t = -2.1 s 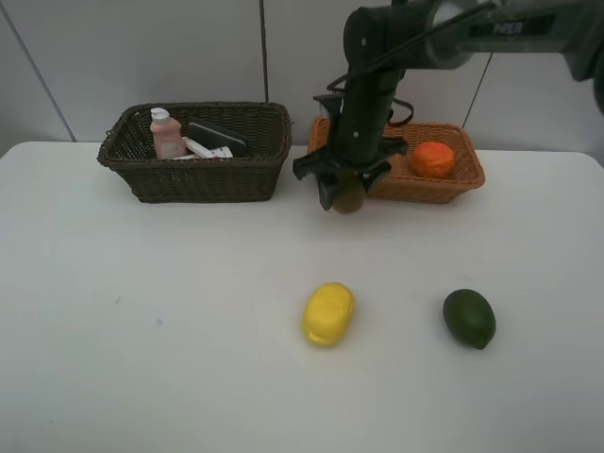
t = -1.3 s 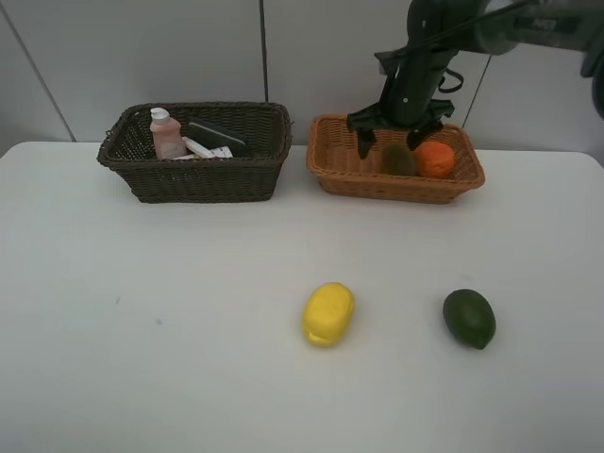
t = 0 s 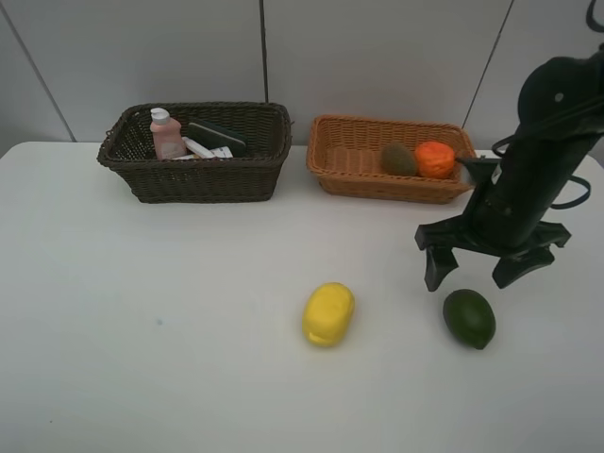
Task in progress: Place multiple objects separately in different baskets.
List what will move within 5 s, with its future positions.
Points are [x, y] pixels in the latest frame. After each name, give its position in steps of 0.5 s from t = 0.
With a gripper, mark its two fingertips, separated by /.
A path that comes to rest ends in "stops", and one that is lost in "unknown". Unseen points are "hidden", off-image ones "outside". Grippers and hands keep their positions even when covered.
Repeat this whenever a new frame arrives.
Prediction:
dark green avocado: [469, 318] [469, 318] [469, 318] [470, 319] [459, 269] [419, 161] [370, 127] [337, 141] stops
black robot gripper: [431, 291]/[499, 288] [432, 315]/[499, 311] [429, 329]/[494, 325] [433, 339]/[491, 334] [430, 289]/[477, 284] [393, 178]/[436, 175] [360, 142]/[401, 139] [356, 159]/[406, 154] [344, 125]/[402, 133] [341, 267]/[415, 270] [293, 302]/[371, 302]

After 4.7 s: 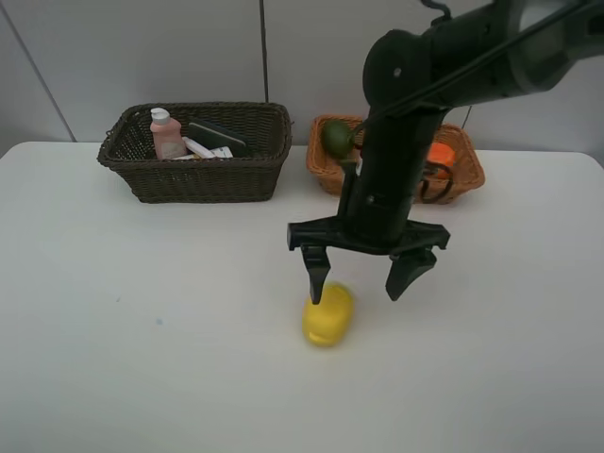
yellow lemon: [328, 313] [328, 313] [328, 313] [328, 313] [328, 313] [331, 315] [333, 273] [369, 137] [381, 142] [377, 143] [372, 145]
black robot gripper: [315, 304]/[393, 300] [281, 300]/[359, 304] [281, 308]/[358, 315] [284, 321]/[360, 328] [287, 336]/[361, 340] [300, 346]/[359, 346] [306, 304]/[355, 299] [342, 158]/[382, 157] [363, 156]/[401, 154] [438, 136]/[487, 137] [514, 117]/[574, 121]

